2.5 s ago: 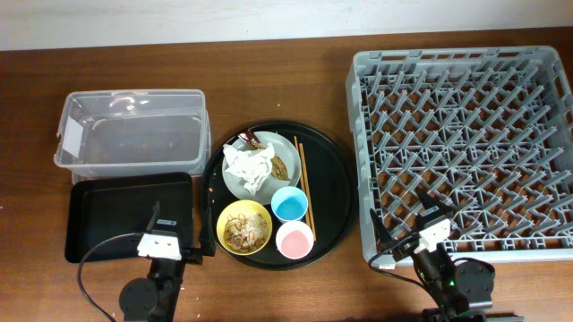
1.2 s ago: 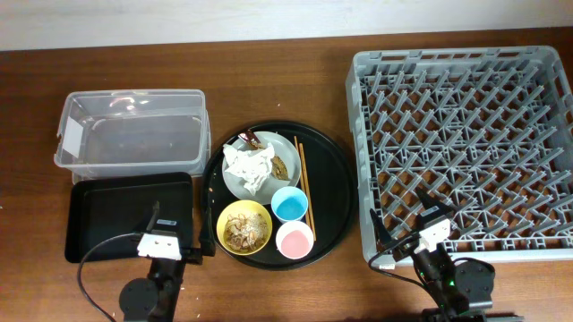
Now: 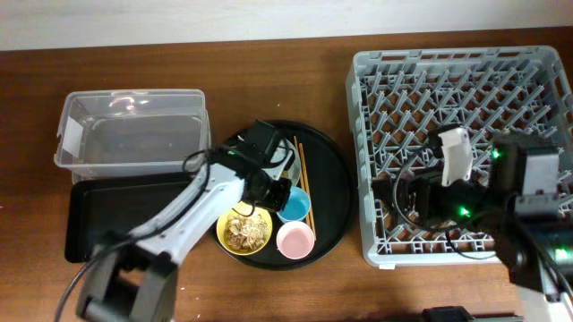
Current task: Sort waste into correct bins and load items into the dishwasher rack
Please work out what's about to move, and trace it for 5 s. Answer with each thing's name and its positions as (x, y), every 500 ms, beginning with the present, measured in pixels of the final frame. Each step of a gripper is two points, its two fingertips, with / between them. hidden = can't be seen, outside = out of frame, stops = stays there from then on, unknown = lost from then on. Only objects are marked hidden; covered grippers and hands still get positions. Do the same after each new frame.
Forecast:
blue cup: (293, 205) (293, 174) (291, 168) (289, 170) (385, 169) (439, 200) (435, 202) stops
pink cup: (295, 240) (295, 240) (295, 240) (295, 240) (295, 240) (295, 240) (295, 240) (295, 241) (294, 235) (288, 197) (287, 182)
robot's left gripper: (277, 201)/(285, 203) (272, 169)/(272, 169) (285, 163)/(285, 163) (285, 164)/(285, 164) (270, 165)/(284, 170) (264, 170)/(284, 176) (272, 196)/(298, 208) (279, 230)/(281, 231) (284, 233)/(284, 233) (285, 173)/(285, 173) (283, 172)/(283, 172)
robot's right gripper: (374, 185)/(414, 174) (375, 187)/(411, 175) (310, 189)/(326, 161) (297, 189)/(305, 166) (396, 166)/(413, 167) (431, 197)/(459, 208) (424, 176)/(462, 188) (424, 186)/(463, 197) (421, 187)/(460, 197) (326, 195)/(338, 169) (318, 208)/(318, 172)

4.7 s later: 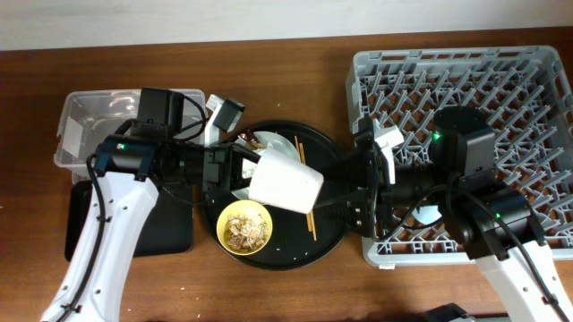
pink cup: (286, 182) (287, 180) (284, 172) (286, 170) (292, 174) (374, 164) (440, 178) (472, 200) hidden hidden hidden
yellow bowl: (244, 227) (244, 227) (244, 227) (244, 227) (244, 227) (244, 227) (244, 227) (244, 227) (244, 227) (236, 222) (193, 210)
food scraps: (244, 231) (244, 231) (244, 231) (244, 231) (244, 231) (244, 231) (244, 231) (244, 231) (244, 231) hidden (157, 209)
robot's left gripper: (280, 171)/(280, 171) (284, 172)/(284, 172) (271, 162)/(271, 162) (273, 163)/(273, 163) (280, 168)/(280, 168) (263, 170)/(282, 178) (252, 173)/(278, 181) (246, 184)/(277, 192) (256, 224)/(270, 226) (267, 229)/(267, 229) (206, 188)/(206, 188)
robot's right gripper: (314, 210)/(317, 175) (318, 209)/(317, 173) (317, 210)/(315, 177) (315, 188)/(323, 162) (296, 203)/(297, 176) (375, 167)/(386, 165) (464, 194)/(484, 210) (447, 164)/(484, 188) (401, 188)/(439, 189) stops

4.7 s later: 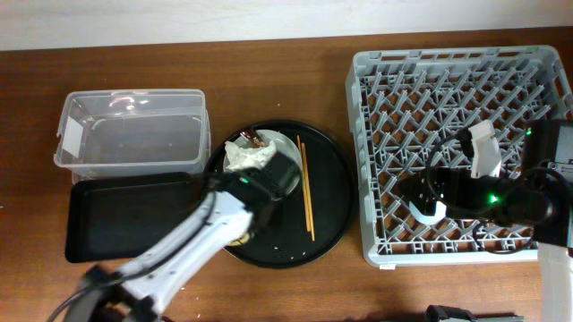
yellow bowl: (230, 219) (168, 204) (174, 193) (181, 201) (237, 203) (252, 214) (268, 225) (275, 229) stops
food scraps: hidden (157, 209) (162, 219) (162, 224) (165, 219) stops
crumpled white napkin: (251, 165) (251, 165) (251, 165) (251, 165) (251, 165) (251, 165) (251, 165) (220, 156) (169, 142) (159, 139) hidden
robot's left gripper: (259, 223)/(259, 223) (177, 189)/(177, 189) (171, 180)/(171, 180) (169, 187)/(169, 187) (258, 200)/(258, 200) (277, 220)/(314, 232) (237, 169)/(264, 171) (191, 129)/(191, 129) (249, 153)/(280, 154) (269, 168)/(269, 168) (160, 150)/(192, 142)

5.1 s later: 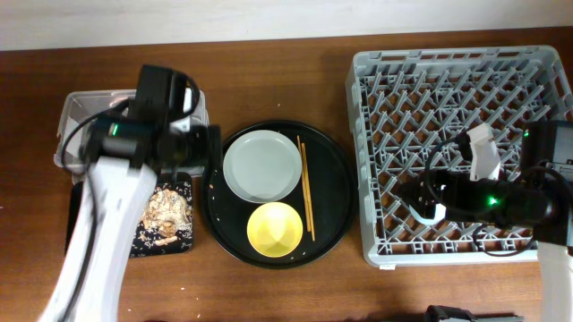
yellow bowl: (275, 229) (275, 229) (275, 229) (275, 229) (276, 229) (304, 216) (420, 151) (472, 121) (464, 124) (429, 147) (429, 147)
grey plate: (261, 166) (261, 166) (261, 166) (261, 166) (261, 166) (261, 166) (261, 166) (261, 166) (261, 166) (259, 168) (248, 178)
robot's left gripper: (167, 153)/(214, 148) (112, 153)/(178, 150) (151, 192)/(204, 200) (177, 202)/(223, 214) stops
robot's right gripper: (400, 190)/(439, 193) (400, 190)/(439, 193) (400, 190)/(439, 193) (400, 190)/(439, 193) (300, 225)/(331, 215) (306, 228)/(307, 228) (487, 122)/(487, 122) (480, 129)/(481, 129) (464, 132)/(466, 132) (301, 166)/(326, 164) (282, 205)/(282, 205)

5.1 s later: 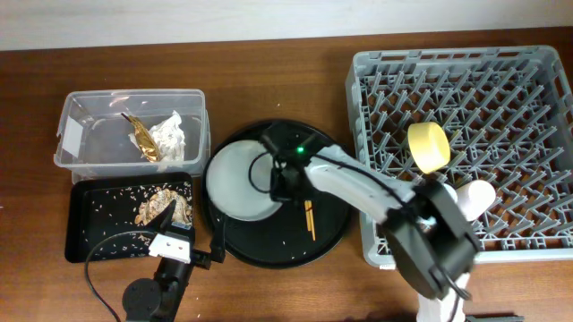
grey plate: (246, 180) (252, 181) (371, 142) (503, 104) (483, 126) stops
wooden chopstick: (303, 183) (303, 182) (303, 182) (303, 182) (303, 182) (306, 175) (336, 129) (386, 148) stops
wooden chopstick: (308, 191) (308, 191) (308, 190) (308, 190) (308, 190) (308, 190) (308, 190) (306, 190) (294, 192) (304, 161) (323, 136)
robot's right gripper: (285, 197)/(286, 197) (282, 197)/(289, 197) (454, 105)/(455, 105) (508, 106)/(509, 106) (314, 164)/(348, 154) (298, 202)/(304, 200) (350, 147)/(351, 147) (317, 175)/(336, 171) (310, 198)/(310, 198) (266, 217)/(277, 215) (349, 143)/(350, 143)

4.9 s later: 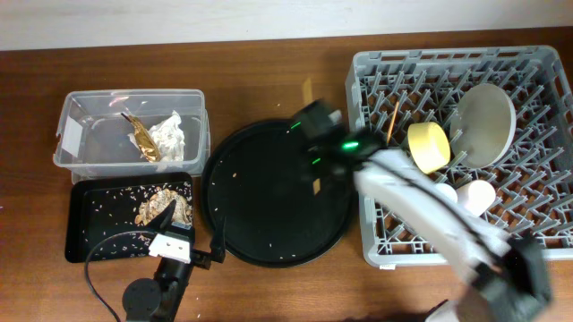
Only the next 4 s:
wooden chopstick: (386, 148) (386, 148) (370, 149) stops
wooden chopstick: (312, 136) (368, 139) (370, 148) stops
robot's right gripper: (316, 161)/(317, 161) (387, 129)/(388, 129) (372, 118)/(373, 118) (357, 200)/(403, 169) (363, 225)/(408, 192) (389, 217)/(438, 198) (366, 211)/(409, 190) stops

